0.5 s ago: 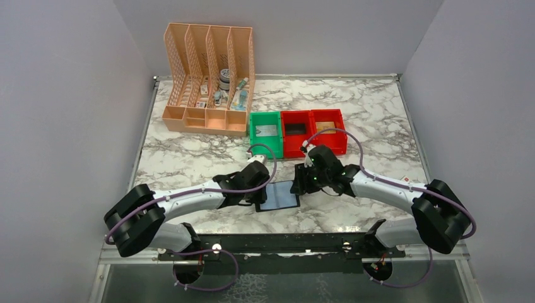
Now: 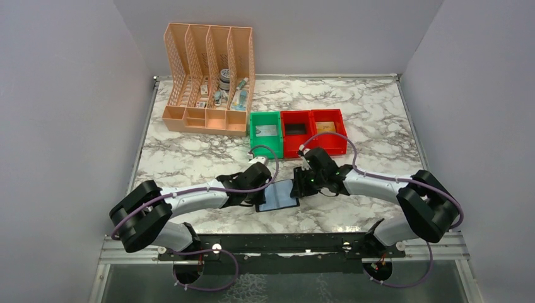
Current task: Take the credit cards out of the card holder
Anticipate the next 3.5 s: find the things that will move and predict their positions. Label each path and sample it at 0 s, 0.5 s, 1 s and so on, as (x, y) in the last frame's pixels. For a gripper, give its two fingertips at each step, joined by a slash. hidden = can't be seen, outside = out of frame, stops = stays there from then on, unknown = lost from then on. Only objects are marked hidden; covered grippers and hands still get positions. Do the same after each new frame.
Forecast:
robot's left gripper: (264, 198)/(264, 198) (264, 198)/(264, 198) (264, 198)/(264, 198) (262, 198)/(265, 198) (242, 173)/(267, 176) (202, 142)/(229, 139) (173, 131)/(200, 123) (163, 133)/(191, 123)
robot's right gripper: (291, 195)/(296, 194) (289, 191)/(296, 189) (287, 196)/(292, 195) (289, 194)/(295, 192) (304, 155)/(324, 151) (310, 123)/(337, 117) (338, 92)/(365, 89) (333, 95)/(359, 88)

